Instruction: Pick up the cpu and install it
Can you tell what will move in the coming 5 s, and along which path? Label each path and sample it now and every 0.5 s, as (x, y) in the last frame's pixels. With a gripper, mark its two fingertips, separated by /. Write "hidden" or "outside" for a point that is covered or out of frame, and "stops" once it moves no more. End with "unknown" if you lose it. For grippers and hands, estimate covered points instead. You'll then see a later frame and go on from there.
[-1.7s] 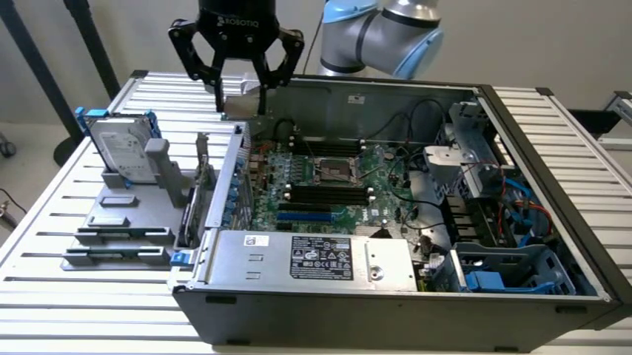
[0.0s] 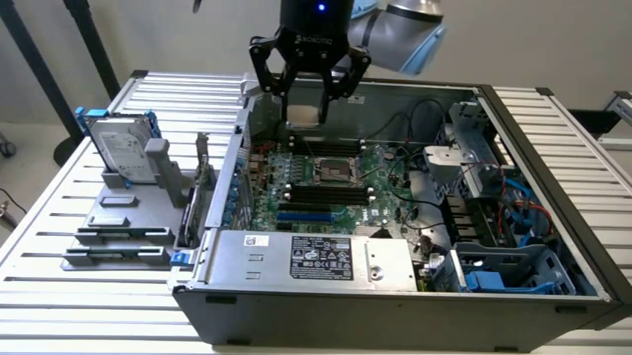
silver cpu chip: (303, 117) (312, 119) (321, 121) (331, 123) (340, 125) stops
gripper: (318, 120)/(285, 119) (335, 121)/(302, 120) (348, 123)/(316, 121) (353, 125)/(322, 124) stops

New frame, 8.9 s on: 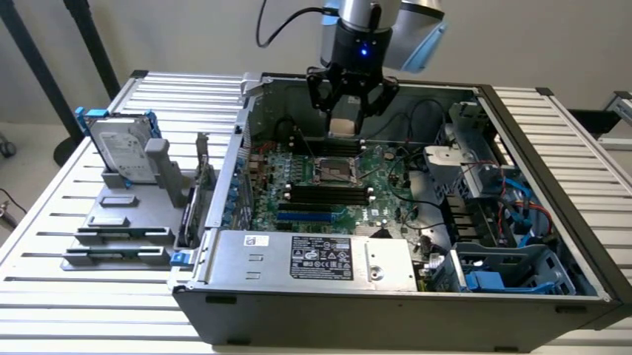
silver cpu chip: (342, 128) (341, 129) (341, 131) (341, 132) (340, 134) (339, 136) (339, 137) (338, 138) stops
gripper: (355, 132)/(328, 129) (354, 133)/(328, 129) (354, 135)/(328, 130) (353, 137)/(328, 130) (353, 139)/(328, 131) (352, 141)/(329, 132) (351, 143)/(329, 132) (351, 145)/(330, 133) (350, 147)/(331, 134) stops

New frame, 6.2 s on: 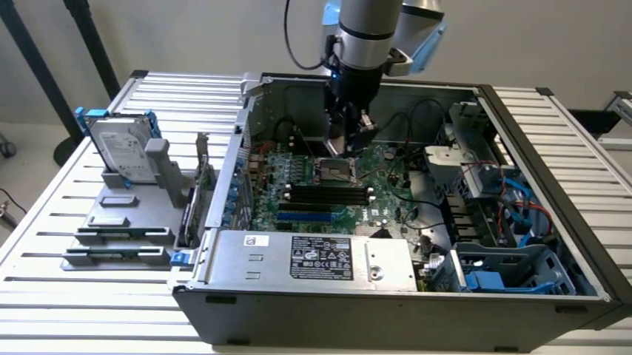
silver cpu chip: (338, 147) (338, 148) (338, 149) (338, 150) (340, 152) (341, 155) (341, 158) (339, 160) stops
gripper: (347, 156)/(335, 139) (346, 158)/(336, 141) (345, 159)/(338, 142) (344, 161)/(339, 144) (343, 163)/(340, 145) (343, 164)/(341, 147) (342, 170)/(341, 152) (338, 172)/(336, 154) stops

